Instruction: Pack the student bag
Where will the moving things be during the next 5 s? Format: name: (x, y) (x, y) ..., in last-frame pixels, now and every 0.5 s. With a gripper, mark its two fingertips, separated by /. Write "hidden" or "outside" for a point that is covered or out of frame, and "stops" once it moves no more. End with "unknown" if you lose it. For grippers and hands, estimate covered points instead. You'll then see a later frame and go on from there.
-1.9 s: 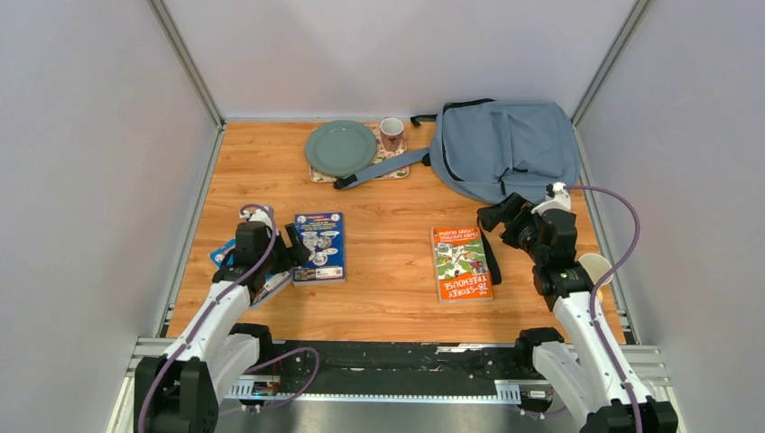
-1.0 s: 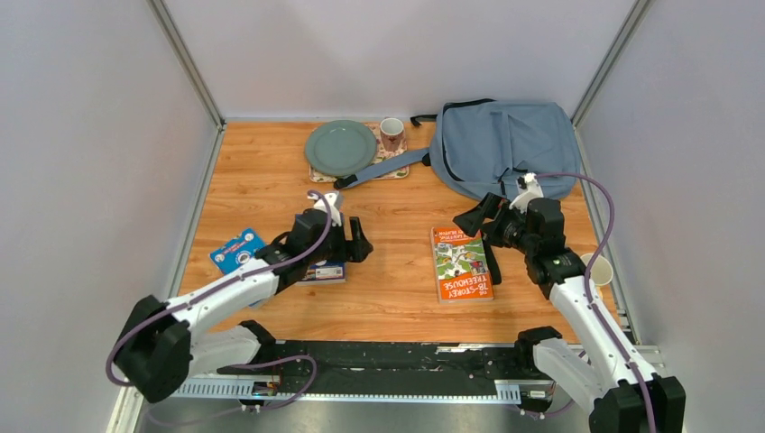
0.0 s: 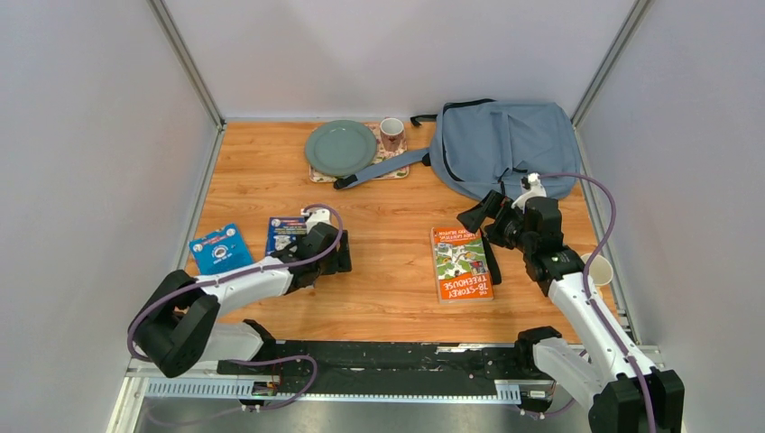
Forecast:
blue-grey backpack: (504, 150) (504, 150) (504, 150) (504, 150) (504, 150) (504, 150) (503, 150) (507, 136) (500, 153) (502, 118) (519, 99)
robot's left gripper: (319, 261)/(346, 258) (303, 265)/(331, 262) (312, 253)/(340, 253) (323, 246)/(350, 247) (318, 246)/(346, 247) (314, 248)/(343, 250) (313, 250)/(342, 251) (313, 249)/(342, 250) (311, 245)/(340, 246) stops
robot's right gripper: (460, 215)/(485, 226) (460, 214)/(485, 227) (464, 212)/(487, 230) (480, 188)/(497, 215) (486, 176)/(497, 205) (486, 180)/(496, 203) (491, 186)/(492, 186) (515, 132)/(515, 132) (503, 147)/(503, 147) (530, 79)/(530, 79) (543, 63)/(543, 63)

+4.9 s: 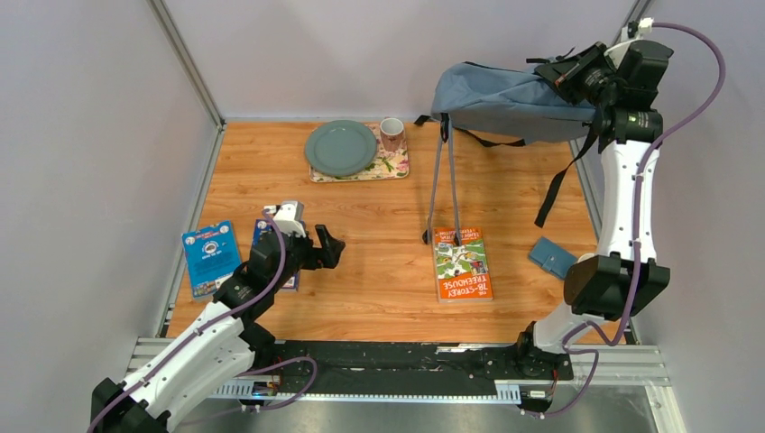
blue-grey backpack: (516, 103) (535, 77) (463, 126) (432, 174) (427, 207) (419, 213) (414, 216) (411, 218) stops
robot's left gripper: (313, 240)/(342, 242) (314, 239)/(343, 241) (319, 240)/(347, 241) (318, 244)/(345, 244) (326, 256)/(349, 252) (340, 260)/(360, 253) (354, 259)/(356, 259) (343, 266)/(353, 266) (342, 256)/(362, 259) (364, 257)/(382, 265) (389, 254)/(403, 268)
robot's right gripper: (542, 67)/(542, 67) (572, 23)/(572, 23) (483, 90)/(483, 90) (449, 190)/(449, 190) (445, 241)/(445, 241) (429, 254)/(429, 254) (421, 258)/(439, 265) (440, 252)/(462, 267) (450, 243)/(458, 253) (456, 255)/(458, 257) (452, 245)/(461, 257)

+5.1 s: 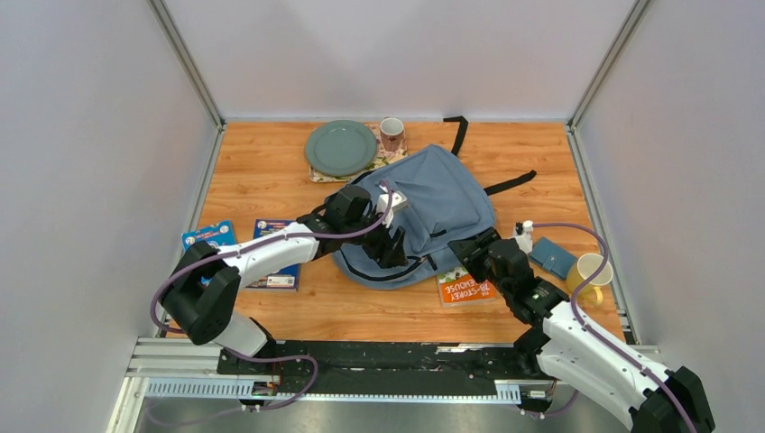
blue-grey backpack: (409, 219) (409, 219) (409, 219) (408, 217) (408, 215) (407, 214) (406, 214) (408, 215) (431, 214) (436, 214) (421, 229)
robot's left gripper: (394, 247)/(408, 264) (406, 252)/(415, 264) (413, 259)/(413, 259) (414, 260)/(414, 260) (414, 264)/(414, 264) (408, 267)/(408, 267) (410, 262)/(410, 262) (403, 271)/(403, 271) (372, 278)/(372, 278) (378, 280)/(378, 280) (391, 306)/(391, 306)
robot's right gripper: (450, 243)/(459, 255) (450, 241)/(459, 253) (446, 242)/(454, 255) (440, 245)/(447, 261) (434, 255)/(436, 259) (425, 245)/(436, 265) (424, 251)/(436, 273) (425, 252)/(426, 255) (448, 255)/(448, 255) (460, 245)/(460, 245) (453, 238)/(475, 248)

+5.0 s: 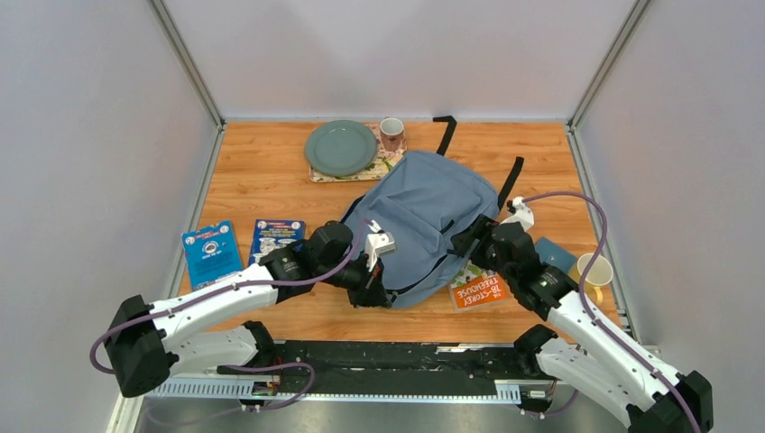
blue-grey backpack: (421, 228) (420, 232) (420, 232) (420, 231) (426, 227) (420, 231) (409, 241) (388, 248) (385, 240) stops
robot's left gripper: (391, 305)/(391, 305) (398, 313)/(398, 313) (397, 309)/(397, 309) (394, 309)/(394, 309) (379, 302)/(379, 302) (373, 312)/(373, 312) (400, 339)/(400, 339) (397, 333)/(397, 333) (378, 314)/(378, 314) (385, 316)/(385, 316) (387, 316)/(387, 316)
robot's right gripper: (454, 237)/(474, 246) (485, 255)/(503, 273) (428, 291)/(446, 308) (427, 284)/(429, 286) (447, 277)/(447, 278) (439, 282)/(439, 282) (451, 279)/(451, 279) (448, 274)/(448, 274) (445, 255)/(460, 258) (430, 291)/(439, 301) (406, 293)/(417, 304)

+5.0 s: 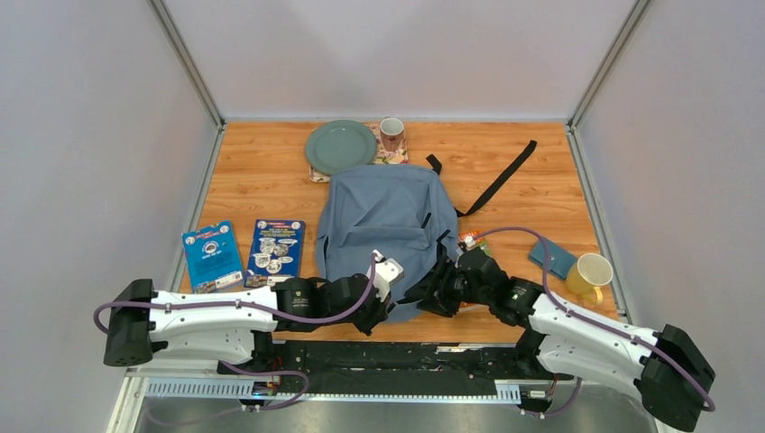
robot's left gripper: (387, 316)/(387, 316) (377, 308)/(377, 308) (336, 299)/(336, 299) (353, 305)/(353, 305) (360, 304)/(360, 304) (360, 305)/(360, 305) (362, 303)/(362, 303) (326, 268)/(326, 268) (319, 242)/(319, 242) (316, 227)/(316, 227) (319, 219)/(319, 219)
robot's right gripper: (406, 293)/(416, 304) (410, 293)/(410, 293) (429, 280)/(430, 280) (422, 280)/(435, 290) (389, 302)/(406, 319) (380, 288)/(391, 307) (392, 297)/(392, 297) (393, 294)/(393, 294) (387, 294)/(387, 294) stops

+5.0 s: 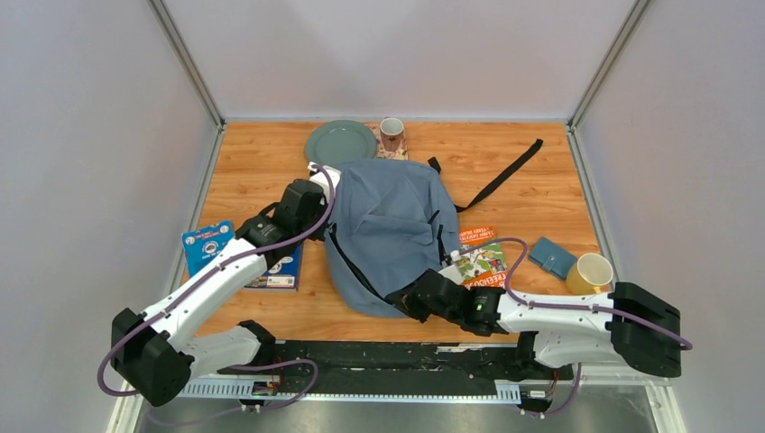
robot's left gripper: (319, 219)/(319, 219) (292, 235)/(318, 239) (260, 241)/(290, 241) (237, 243)/(265, 234) (237, 244)/(260, 231) (247, 246)/(265, 233) (252, 251)/(268, 237) (259, 252)/(272, 240) (256, 258)/(269, 247) (258, 258)/(269, 248) (265, 239)/(271, 235)
robot's right gripper: (388, 299)/(388, 299) (375, 294)/(391, 303) (388, 290)/(408, 293) (373, 284)/(395, 281) (311, 268)/(336, 264) (285, 256)/(310, 253) (283, 262)/(306, 261) (286, 265)/(308, 265) stops

